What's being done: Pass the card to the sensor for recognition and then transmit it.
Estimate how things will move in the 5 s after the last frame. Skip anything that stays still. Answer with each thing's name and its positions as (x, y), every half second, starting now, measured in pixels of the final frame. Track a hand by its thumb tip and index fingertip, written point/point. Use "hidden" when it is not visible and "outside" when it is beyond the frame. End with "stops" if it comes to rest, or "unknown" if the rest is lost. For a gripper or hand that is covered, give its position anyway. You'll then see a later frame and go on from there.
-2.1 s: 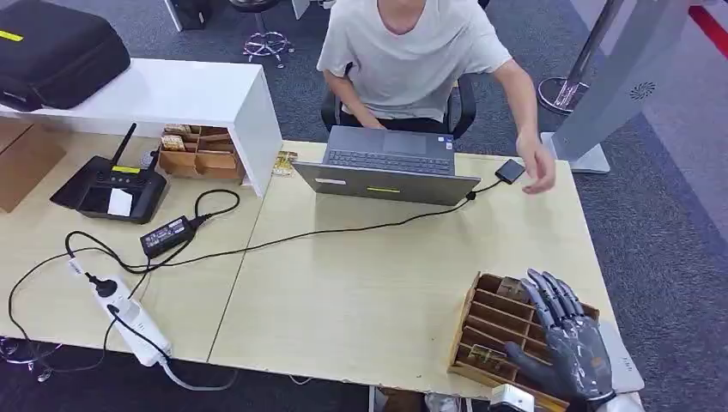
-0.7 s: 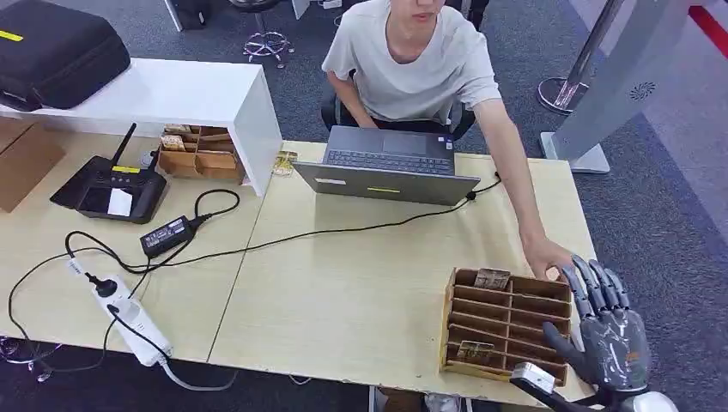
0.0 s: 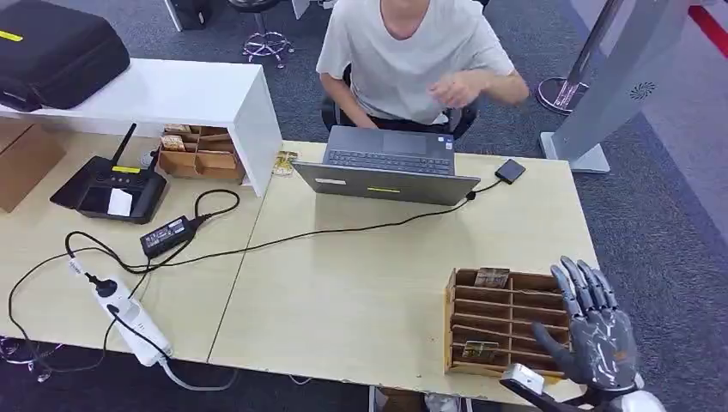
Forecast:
robot hand: (536, 326)/(554, 267) (515, 313)/(530, 255) (534, 312)/(551, 252) (552, 311)/(564, 250) (571, 313)/(567, 250) (589, 315)/(569, 249) (564, 319)/(539, 255) (565, 316)/(538, 250) (570, 316)/(540, 248) (566, 331)/(532, 263) (554, 330)/(528, 263)
human hand on the left: (379, 129)/(377, 137) (356, 129)/(353, 137) stops
human hand on the right: (439, 94)/(430, 91) (400, 129)/(402, 137) stops

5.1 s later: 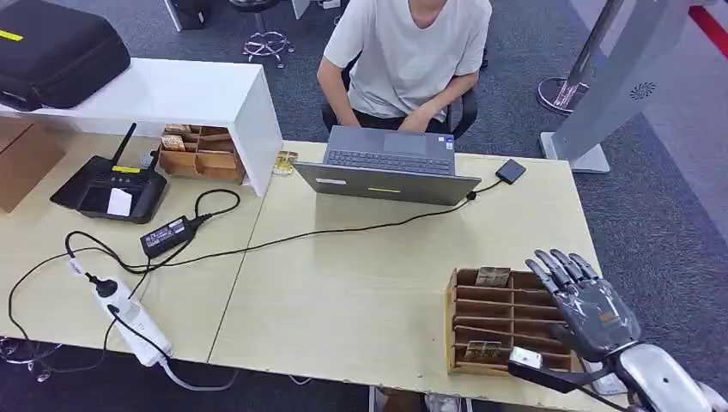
wooden card organizer: (508, 324) (511, 321) (513, 323) (511, 332) (505, 340) stops
gold printed card: (493, 278) (493, 276) (501, 281) (516, 291) (528, 284) (524, 208) (467, 115) (414, 98) (336, 121) (287, 157) (286, 158)
brown printed card: (491, 278) (491, 276) (496, 282) (499, 290) (496, 296) (487, 294) (486, 289) stops
dark gold printed card: (482, 352) (486, 350) (488, 353) (482, 359) (470, 360) stops
robot hand: (552, 329)/(528, 262) (553, 323)/(529, 260) (547, 307)/(534, 275) (539, 300)/(533, 287) (535, 287)/(530, 274) (532, 202)/(526, 186) (473, 106)/(468, 89) (432, 90)/(417, 67) (437, 86)/(417, 44) (489, 59)/(477, 20) outside
human hand on the right: (399, 127)/(400, 137) (399, 127)/(400, 137) (399, 127)/(400, 137) (399, 127)/(400, 137) (399, 121)/(399, 130) (417, 102)/(411, 113) (474, 132)/(467, 143) (410, 111)/(403, 116) (348, 120)/(337, 125) (294, 150)/(293, 160) (286, 153)/(284, 167)

